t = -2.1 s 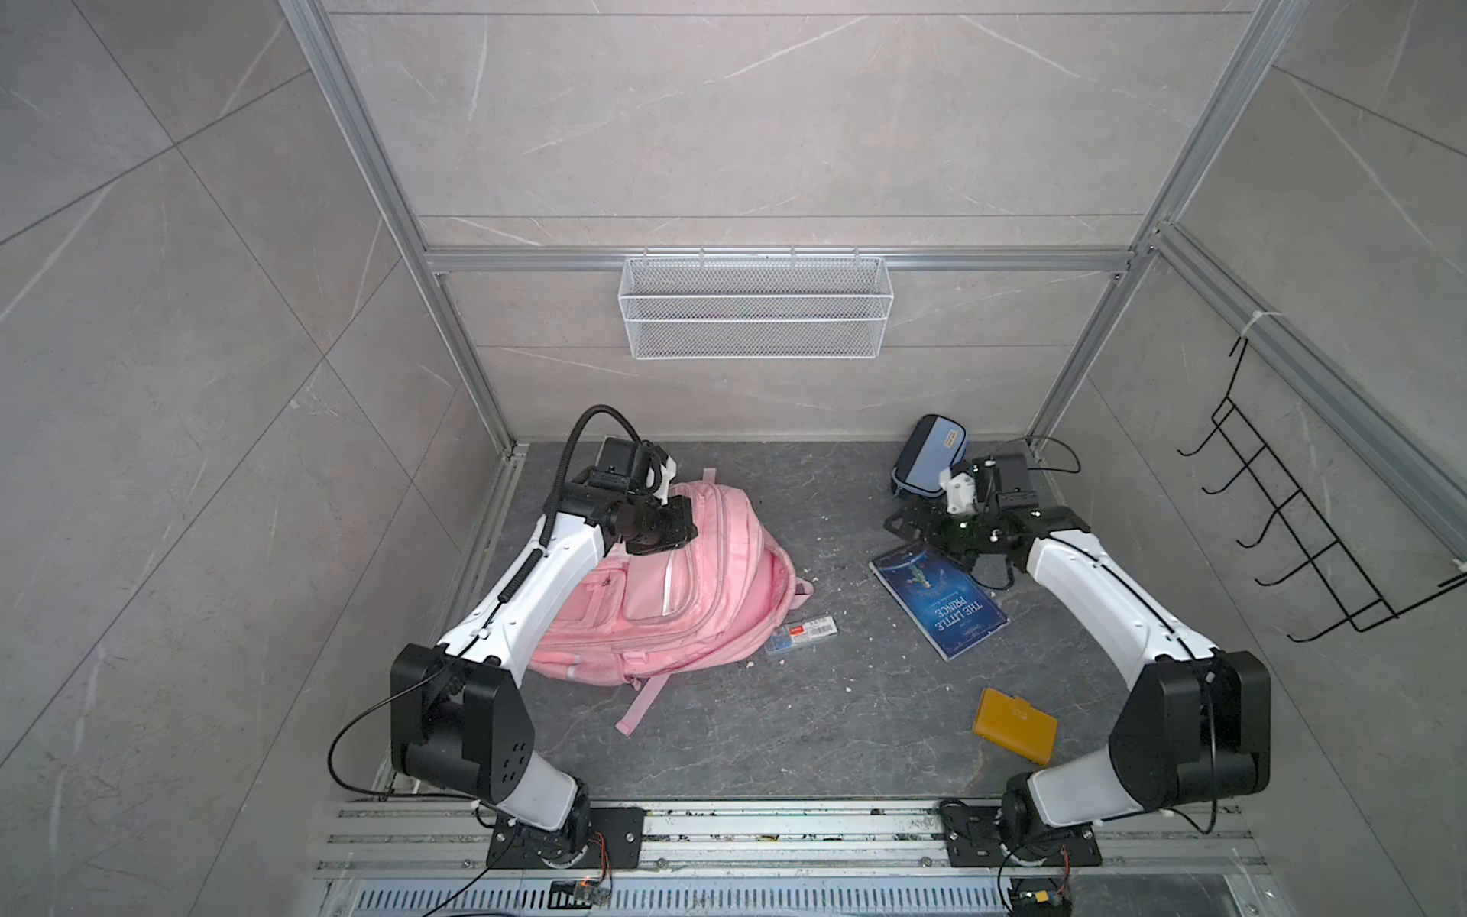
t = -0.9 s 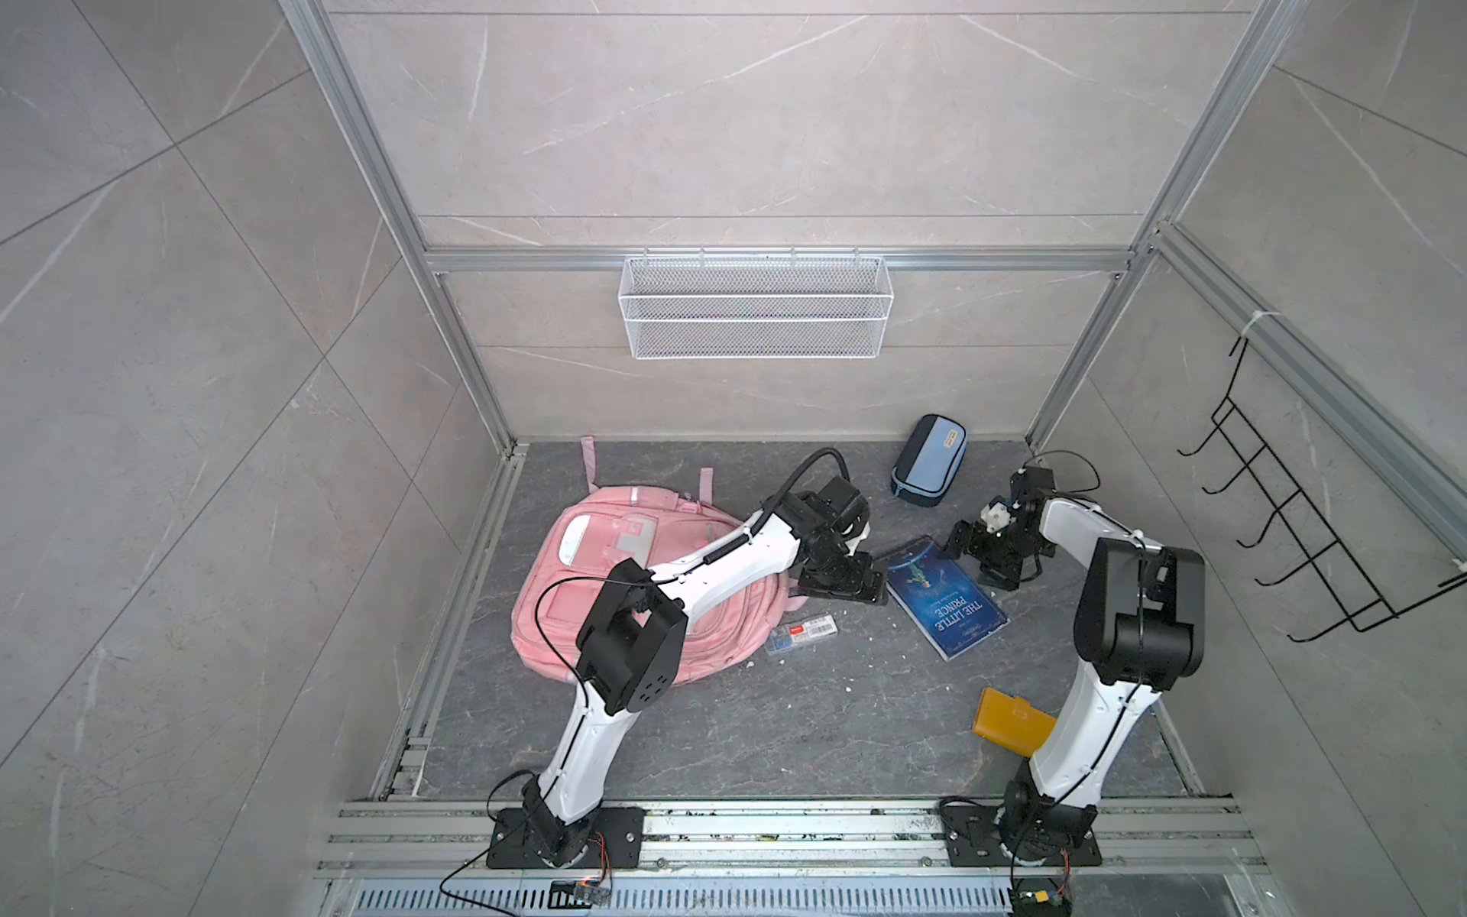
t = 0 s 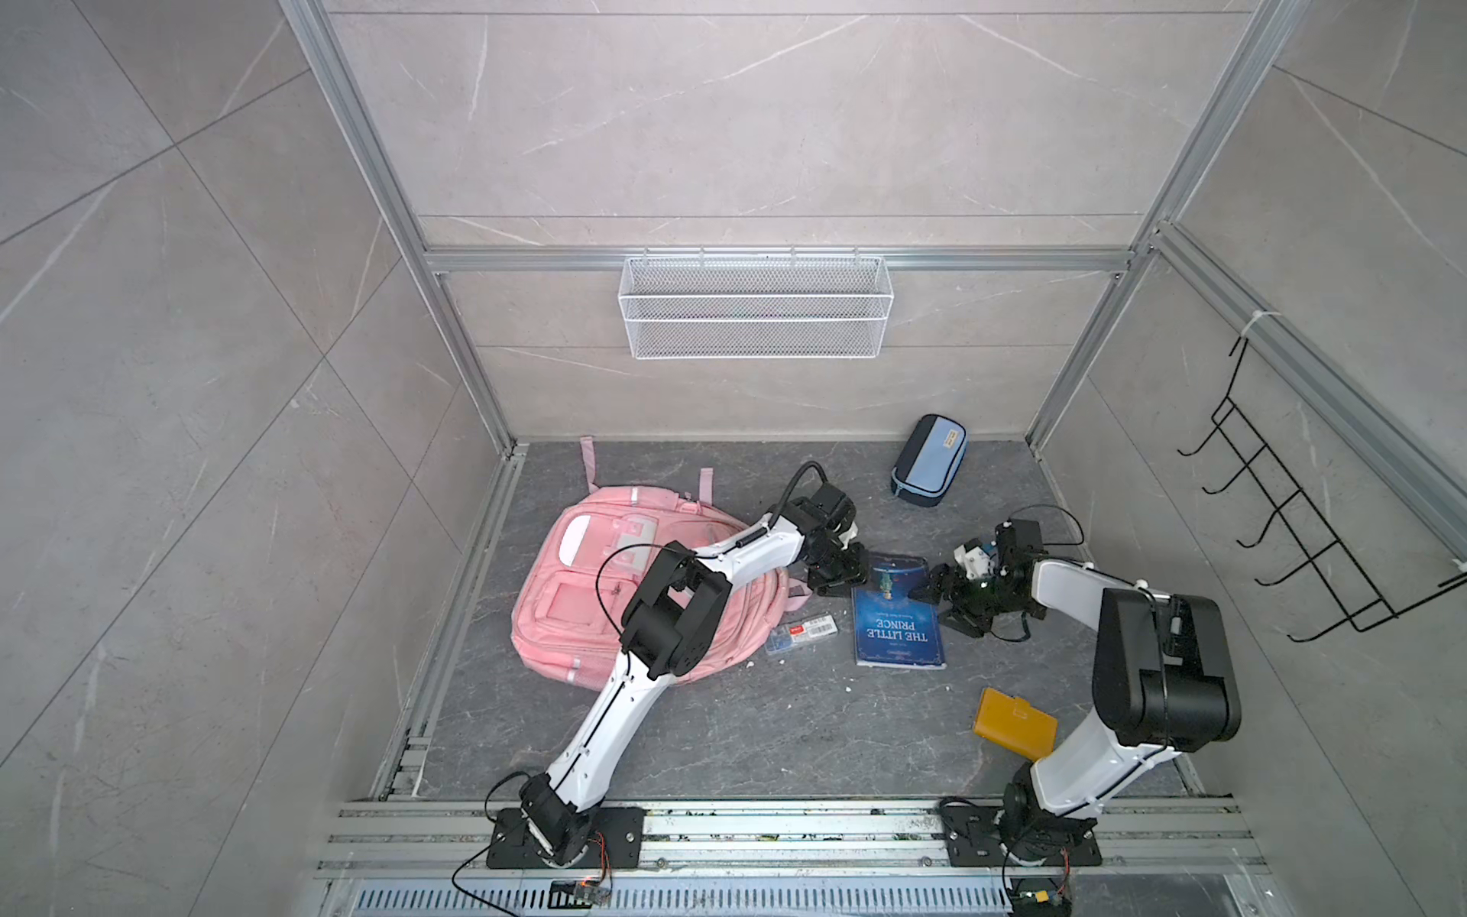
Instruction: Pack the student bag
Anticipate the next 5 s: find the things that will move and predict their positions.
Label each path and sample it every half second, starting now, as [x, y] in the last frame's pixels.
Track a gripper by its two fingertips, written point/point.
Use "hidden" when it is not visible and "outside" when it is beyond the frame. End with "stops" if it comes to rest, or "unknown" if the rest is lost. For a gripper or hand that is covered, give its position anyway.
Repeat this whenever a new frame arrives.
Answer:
blue book: [896, 610] [883, 612] [874, 570] [824, 534] [773, 581] [766, 602] [773, 599] [756, 569] [763, 521] [764, 508] [809, 509]
left gripper: [869, 573]/[864, 582] [855, 569]/[850, 578] [847, 539]/[844, 550] [819, 496]/[816, 510] [767, 519]/[758, 534] [761, 544]/[750, 560] [755, 548]/[744, 562] [725, 524]/[723, 534] [723, 485]/[723, 492] [723, 472]/[723, 479] [735, 514]/[731, 524]
right gripper: [921, 589]/[940, 612] [901, 608]/[919, 626] [888, 570]/[900, 583] [837, 540]/[846, 552] [796, 582]/[805, 589] [787, 602]/[798, 609] [792, 595]/[801, 602] [819, 539]/[826, 551] [825, 519]/[830, 528] [815, 515]/[819, 522] [845, 515]/[849, 523]

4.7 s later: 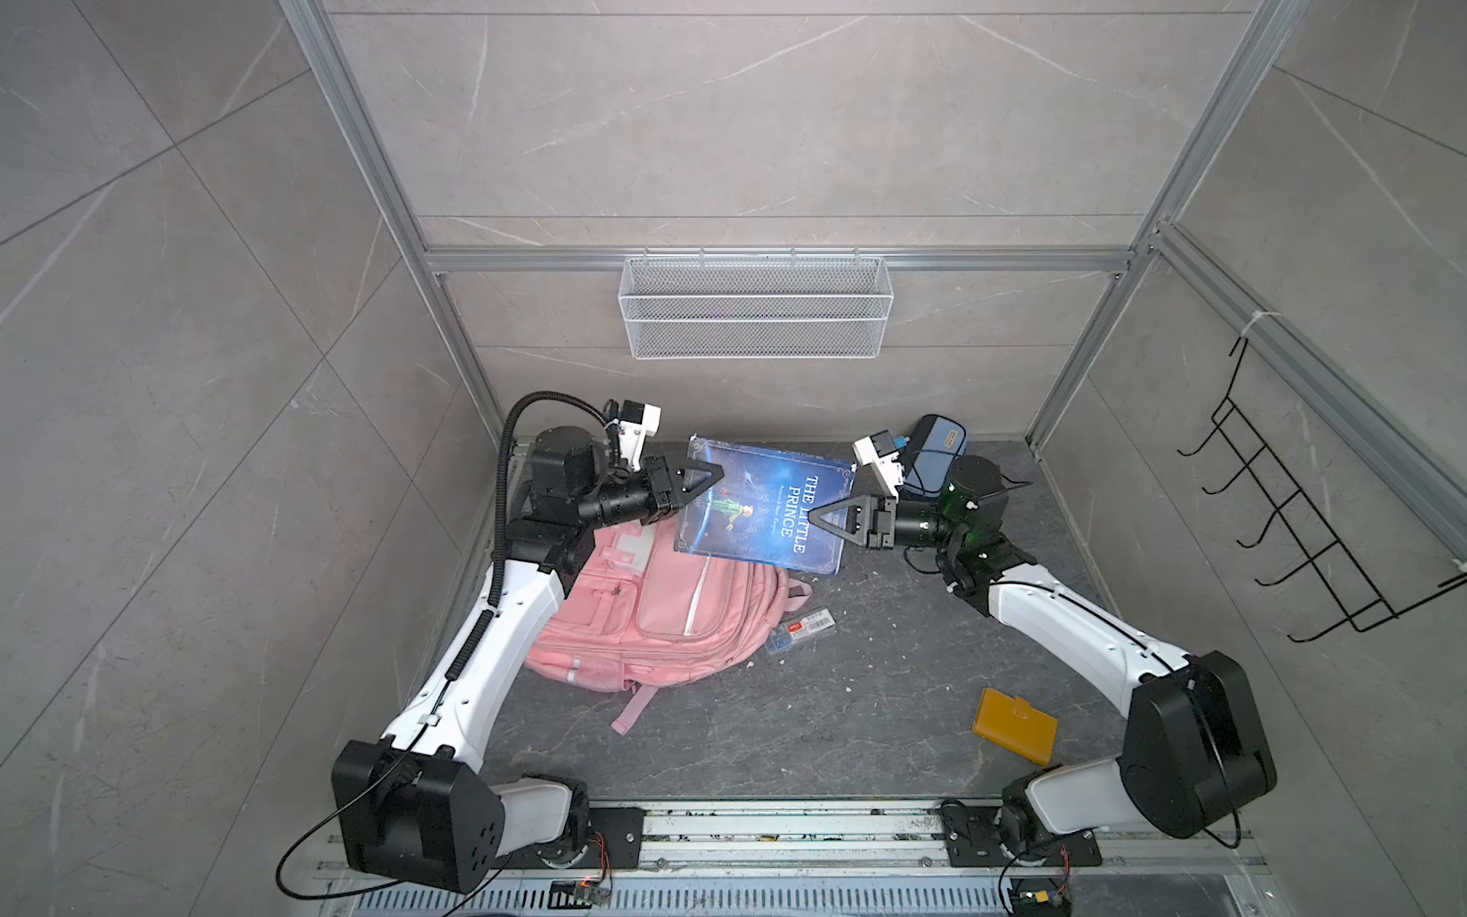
pink backpack: [651, 587] [651, 587] [651, 587] [654, 586] [667, 584] [693, 578] [711, 570] [711, 569] [711, 572] [702, 576] [695, 581]
blue book: [763, 507] [840, 510] [867, 520] [869, 526] [845, 536] [789, 547] [752, 555] hidden hidden hidden hidden
left gripper: [722, 470]/[722, 477] [743, 543]/[737, 555] [757, 572]/[747, 583] [750, 563]/[742, 573] [718, 530]/[713, 540] [703, 504]/[700, 511] [716, 491]/[714, 499] [717, 490]/[715, 498] [715, 496]/[713, 503] [718, 503]/[716, 510] [735, 517]/[730, 526]
right gripper: [809, 514]/[814, 520] [868, 515]/[873, 524] [890, 524]/[894, 534] [893, 530]/[898, 539] [872, 537]/[877, 546] [820, 544]/[824, 554] [776, 551]/[780, 562] [759, 556]/[764, 568] [767, 554]/[775, 569] [797, 569]/[815, 592] [819, 572]/[833, 598]

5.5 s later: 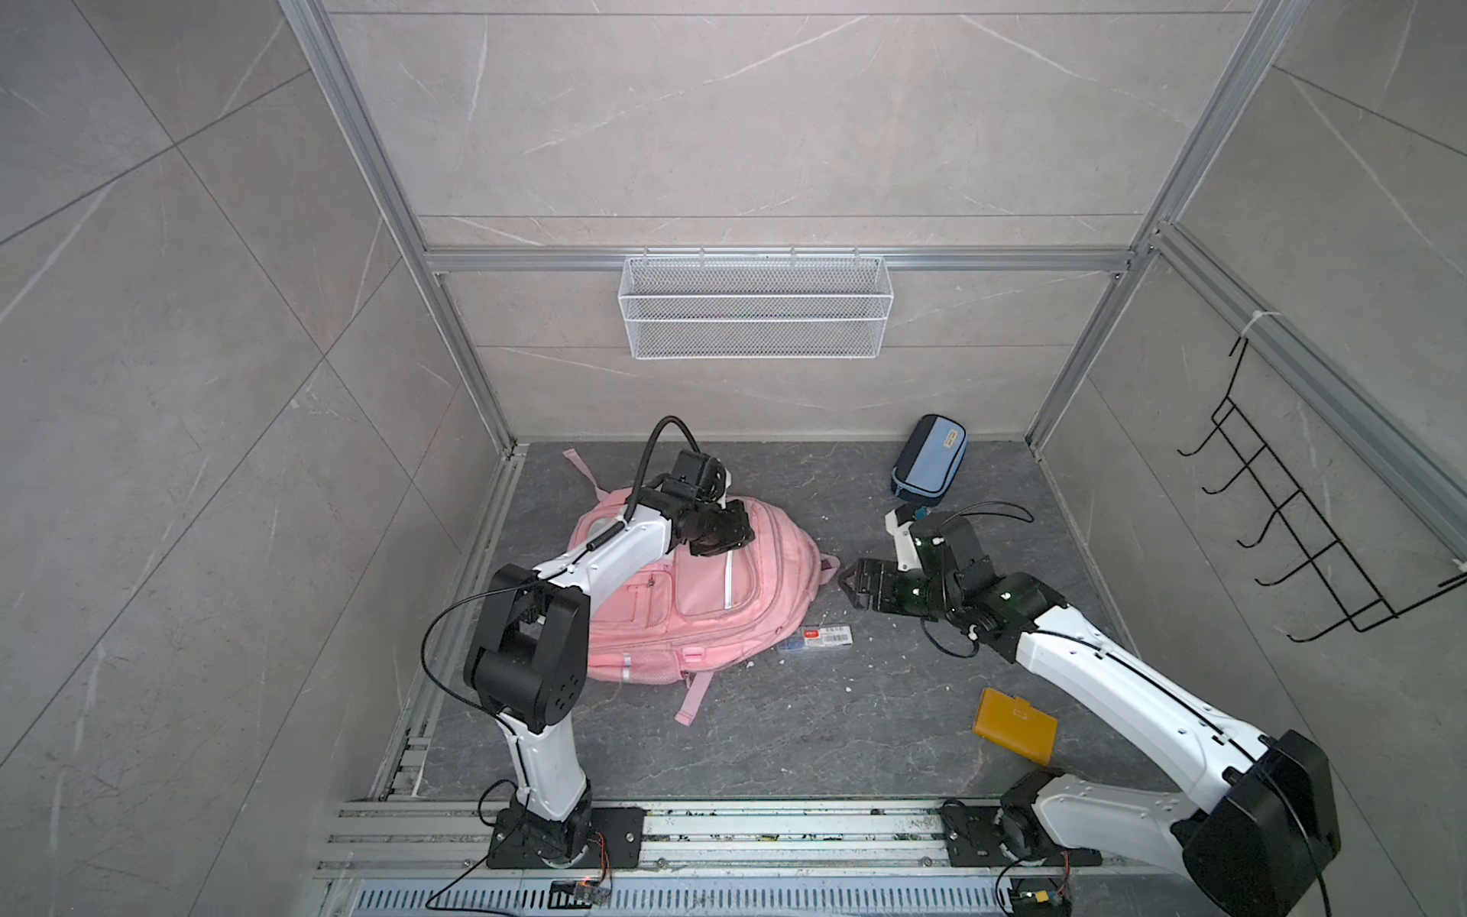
pink backpack: [688, 587] [688, 584] [685, 582] [685, 582] [685, 579] [688, 565] [703, 532] [718, 526] stops
left gripper: [752, 532]/[745, 543] [726, 529]/[735, 554] [677, 614]/[693, 643] [662, 638]/[673, 656] [657, 649]/[662, 663] [655, 626]/[659, 640] [670, 573]/[673, 587] [692, 565]/[694, 577] [698, 562]/[700, 572] [699, 559]/[701, 571] [683, 554]/[689, 569]
right gripper: [841, 575]/[853, 603] [824, 577]/[836, 602] [810, 569]/[820, 589] [796, 568]/[808, 589] [778, 568]/[795, 591] [764, 591]/[790, 614] [728, 633]/[766, 652] [717, 600]/[741, 621] [715, 586]/[735, 606] [724, 585]/[739, 606] [746, 586]/[759, 609]

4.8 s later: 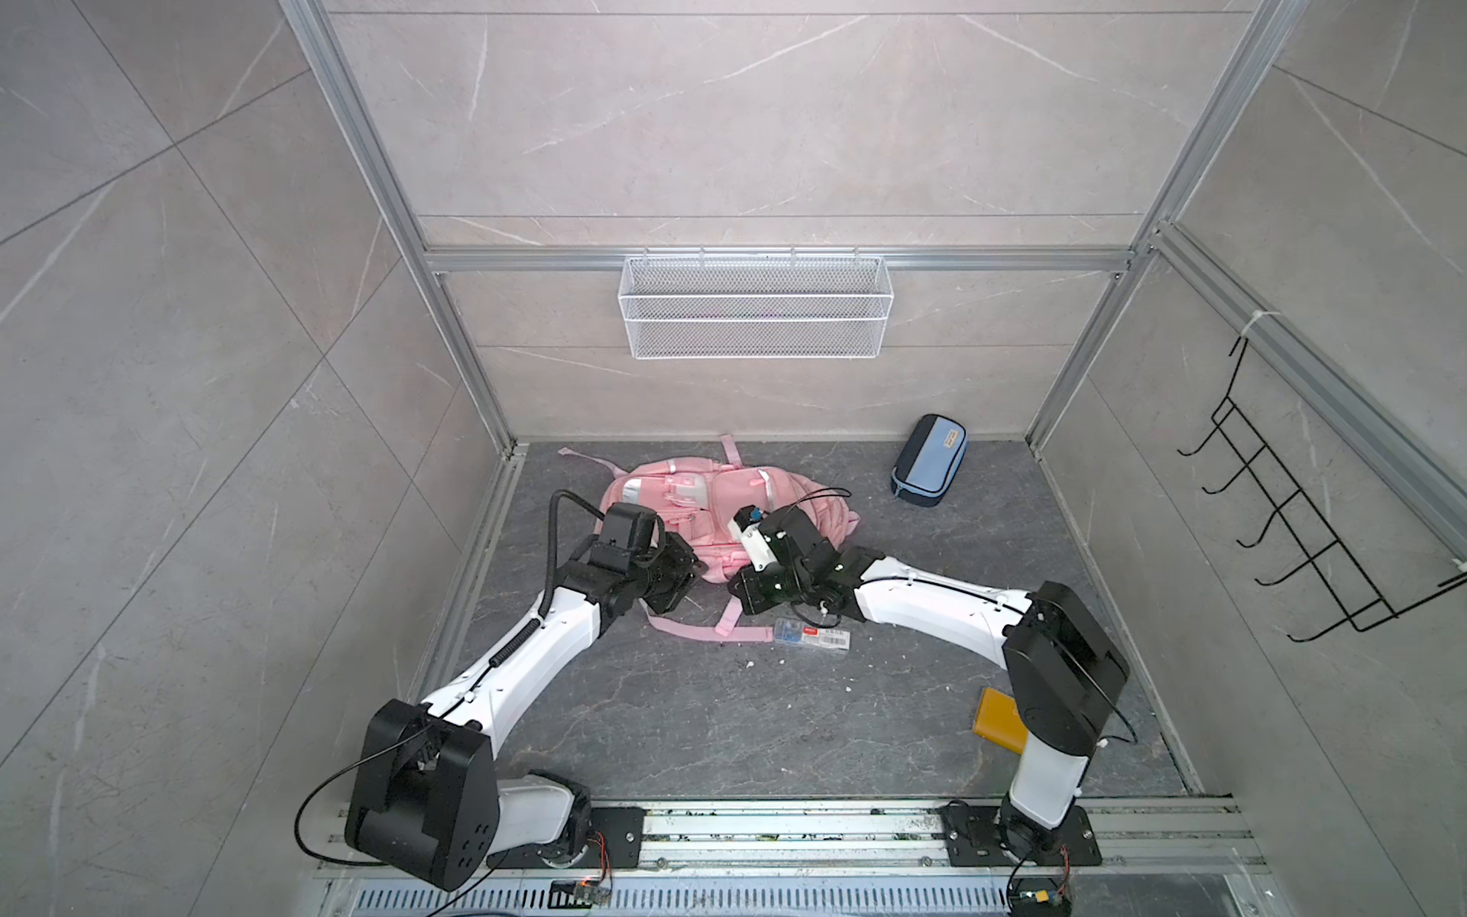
pink backpack: [722, 523] [706, 528] [687, 537] [669, 549] [668, 554] [671, 553] [674, 551] stops
left gripper: [699, 559]/[701, 571] [665, 548]/[674, 567] [658, 554]/[673, 580] [682, 591]/[695, 613] [679, 607]/[685, 621] [671, 602]/[678, 615] [656, 583]/[668, 601] [633, 555]/[653, 582] [642, 574]/[657, 595] [651, 592]/[661, 608] [656, 612]/[662, 621]
right gripper: [729, 585]/[743, 608] [765, 587]/[778, 610] [761, 603]/[779, 626] [712, 634]/[738, 656] [718, 635]/[743, 654] [762, 602]/[779, 619] [768, 594]/[785, 612] [743, 610]/[763, 630] [754, 602]/[773, 621] [766, 593]/[783, 611] [786, 580]/[800, 596]

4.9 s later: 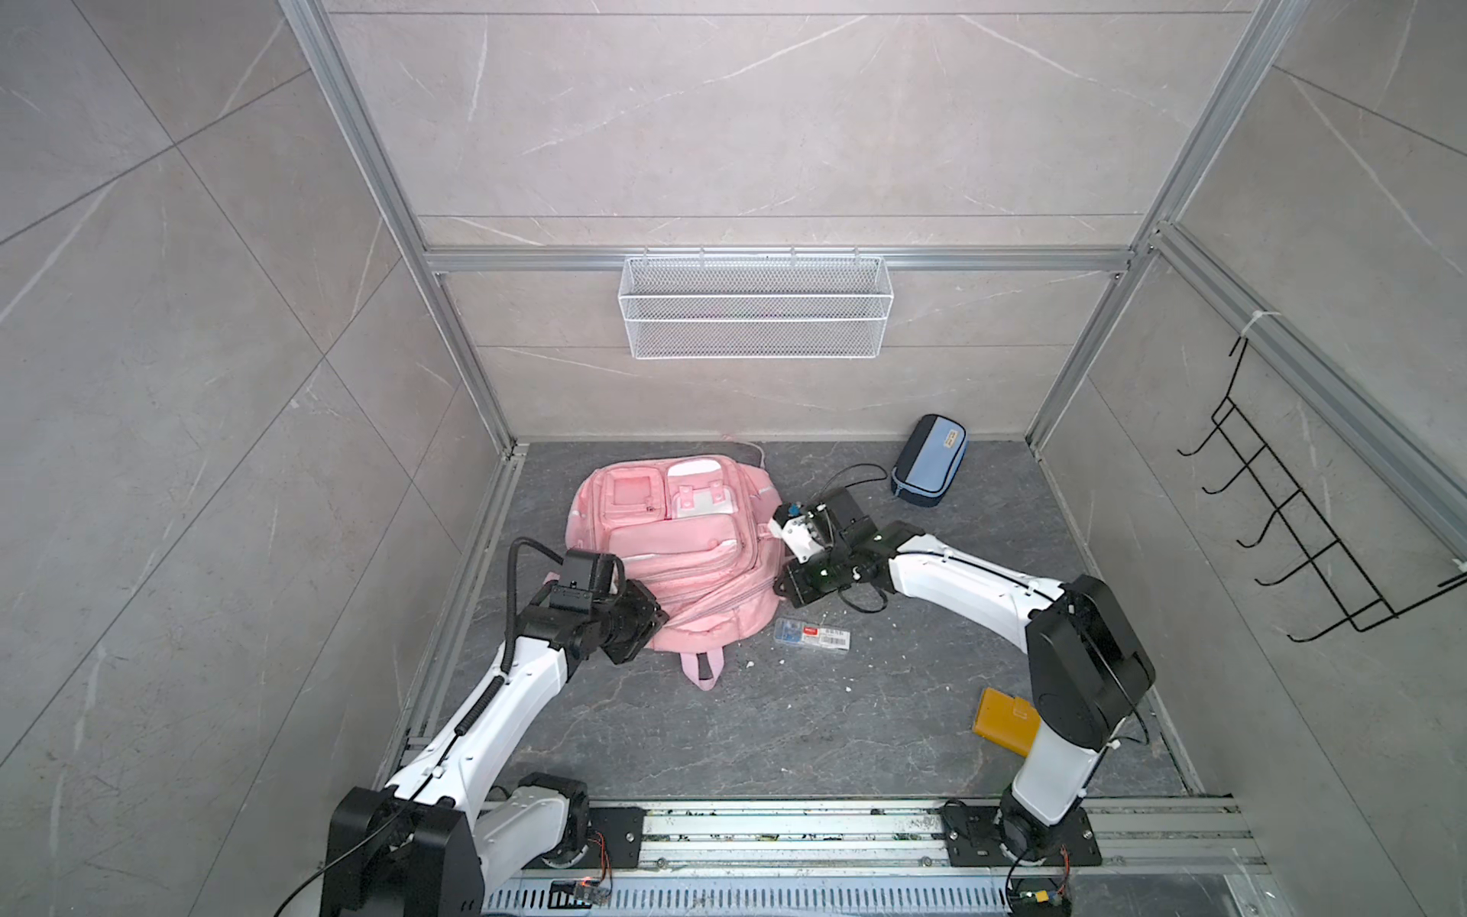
left gripper: [658, 608]/[665, 619] [642, 617]/[651, 630] [645, 618]/[661, 637] [648, 608]/[663, 626] [651, 598]/[667, 614] [655, 595]/[669, 608] [656, 594]/[669, 605] [684, 588]/[689, 607] [716, 590]/[703, 618] [736, 604]/[717, 632] [737, 597]/[720, 622]
right gripper: [775, 587]/[791, 603] [793, 557]/[805, 571] [777, 573]/[796, 587] [765, 584]/[786, 594] [762, 584]/[782, 591] [767, 588]/[784, 595] [770, 590]/[786, 597] [773, 586]/[789, 595] [782, 576]/[798, 587] stops

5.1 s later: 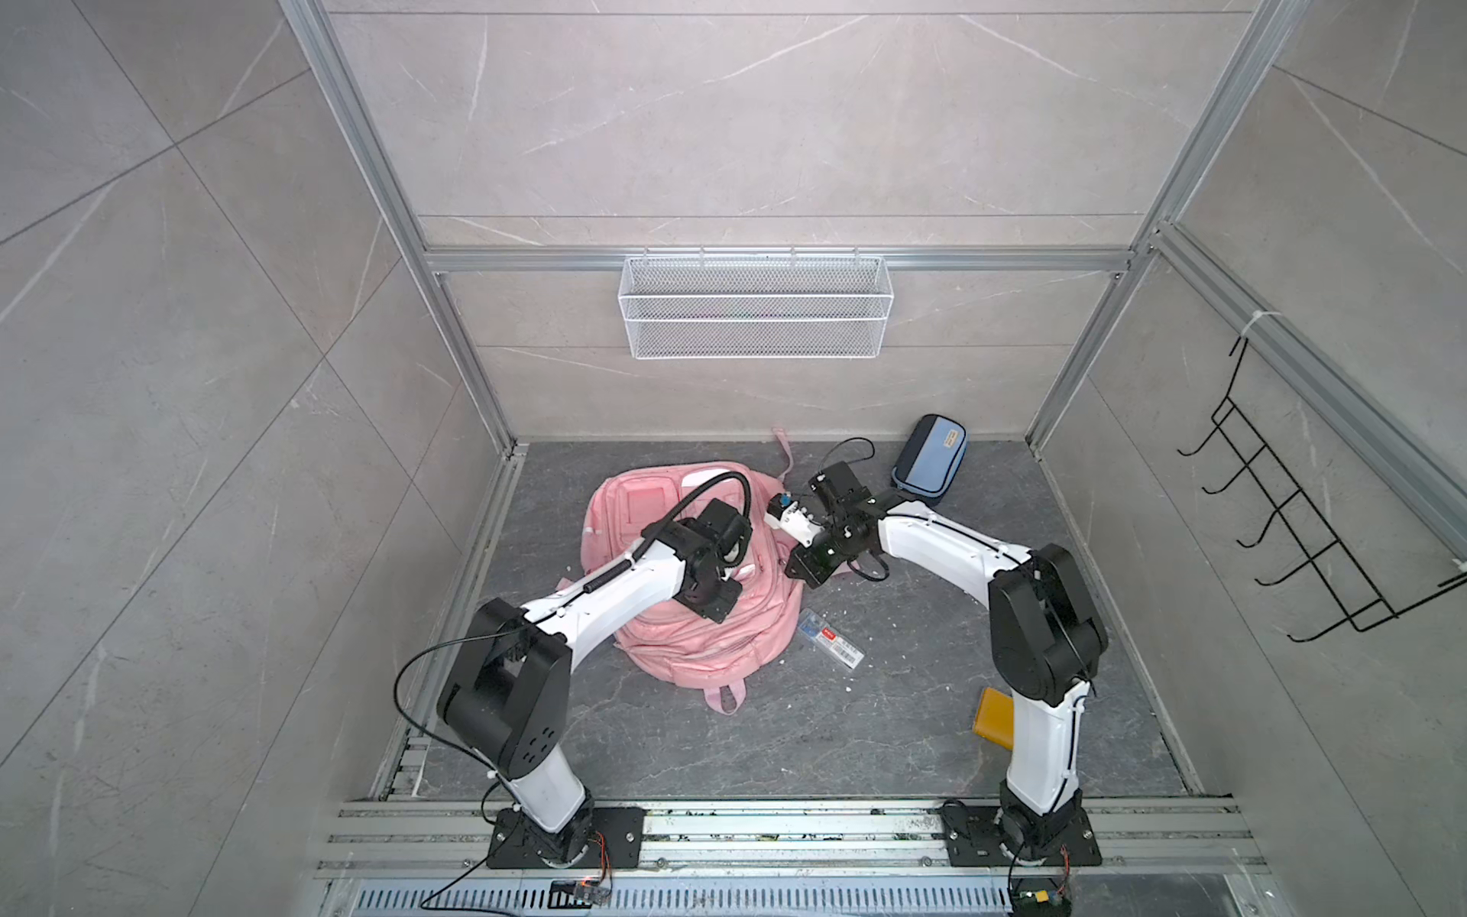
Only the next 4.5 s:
left gripper: [736, 594]/[720, 619] [715, 569]/[703, 588] [709, 557]/[699, 573] [706, 538]/[697, 553] [697, 508]/[691, 521] [694, 491]/[689, 502] [685, 491]/[680, 503] stops
right gripper: [786, 571]/[802, 582] [761, 590]/[783, 603] [749, 598]/[773, 613] [733, 605]/[759, 623] [712, 620]/[737, 640] [681, 633]/[708, 658] [654, 633]/[683, 655] [672, 626]/[694, 653] [667, 624]/[692, 651] [727, 624]/[759, 651]

